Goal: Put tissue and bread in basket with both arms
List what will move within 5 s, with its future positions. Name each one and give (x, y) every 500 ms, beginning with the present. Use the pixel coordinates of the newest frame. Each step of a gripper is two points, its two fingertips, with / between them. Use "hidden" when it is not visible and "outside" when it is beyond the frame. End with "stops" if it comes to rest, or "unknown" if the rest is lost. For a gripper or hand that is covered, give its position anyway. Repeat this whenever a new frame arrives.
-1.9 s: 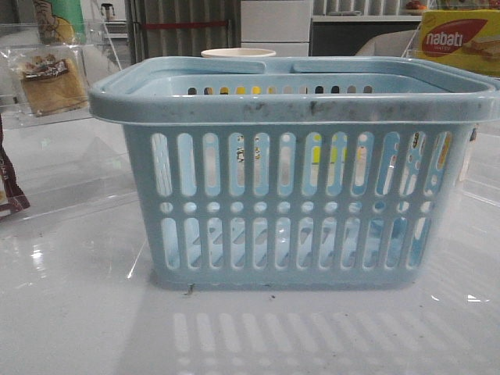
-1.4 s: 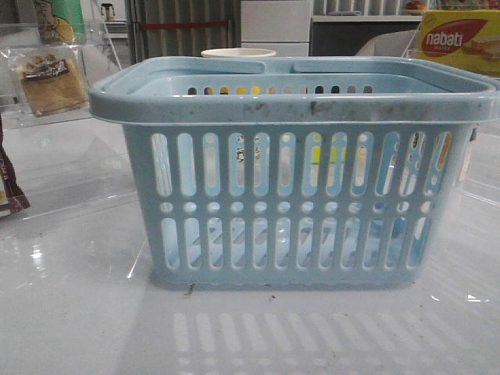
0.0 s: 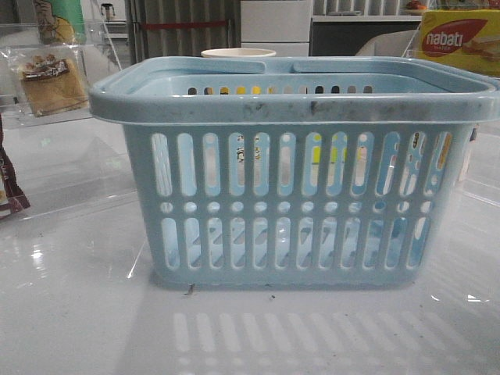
black and white tissue pack: hidden hidden hidden hidden hidden hidden hidden (397, 3) (320, 77) (351, 161) (373, 191)

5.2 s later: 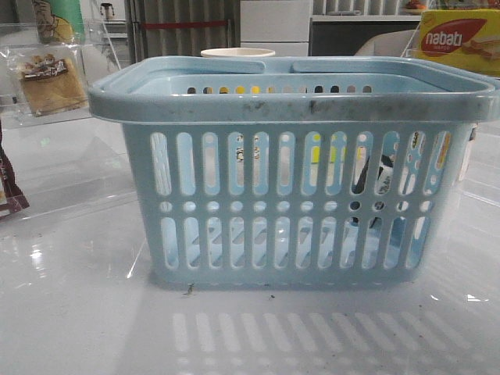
bread in clear wrapper: (49, 82) (49, 82) (49, 82) (53, 80) (57, 78) (52, 58) (34, 12) hidden (257, 105) (244, 160) (235, 199)
left gripper: outside outside (0, 30)/(37, 37) (0, 59)/(56, 67) (10, 78)/(60, 86) (18, 81)/(55, 87) outside outside (212, 73)/(239, 82) outside outside

